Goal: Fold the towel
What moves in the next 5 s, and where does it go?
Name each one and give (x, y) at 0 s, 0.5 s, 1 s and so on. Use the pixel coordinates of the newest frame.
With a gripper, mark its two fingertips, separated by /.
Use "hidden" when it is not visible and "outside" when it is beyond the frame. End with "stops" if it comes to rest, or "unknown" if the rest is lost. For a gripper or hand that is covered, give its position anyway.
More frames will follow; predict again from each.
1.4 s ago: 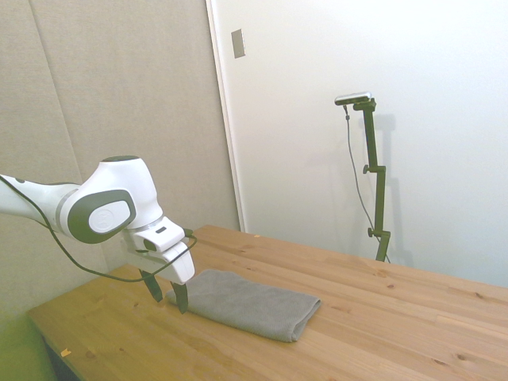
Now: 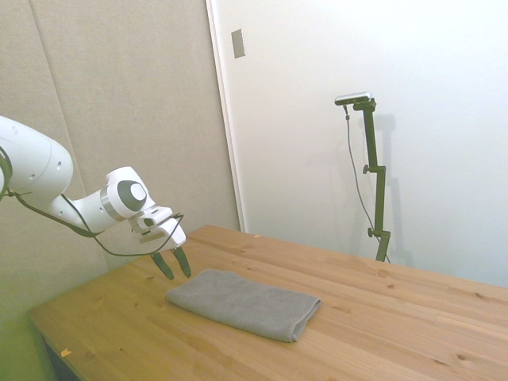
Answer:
gray towel: (246, 305) (246, 305) (246, 305) (247, 305) (248, 304) (249, 301) (251, 298) (257, 295) (269, 300) (277, 308) (280, 309)
gripper: (188, 275)/(173, 277) (187, 280)/(174, 287) (198, 283)/(185, 289) (204, 285)/(191, 290) (204, 288)/(195, 290) (207, 281)/(203, 281) (212, 272)/(212, 272) (233, 257)/(233, 257) (262, 276)/(262, 276) (280, 285)/(280, 285) (287, 291)/(287, 291)

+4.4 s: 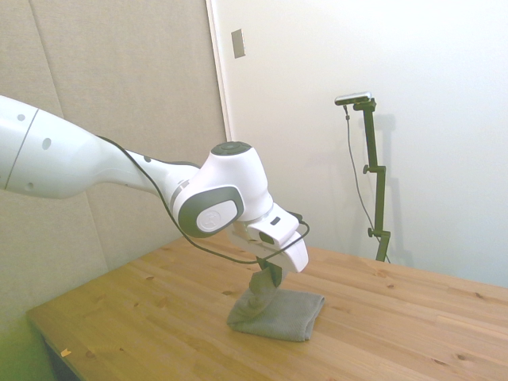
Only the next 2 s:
gripper: (277, 284)/(277, 284) (287, 290)/(287, 290) (289, 292)/(284, 289) (275, 296)/(258, 287) (231, 318)/(205, 301)

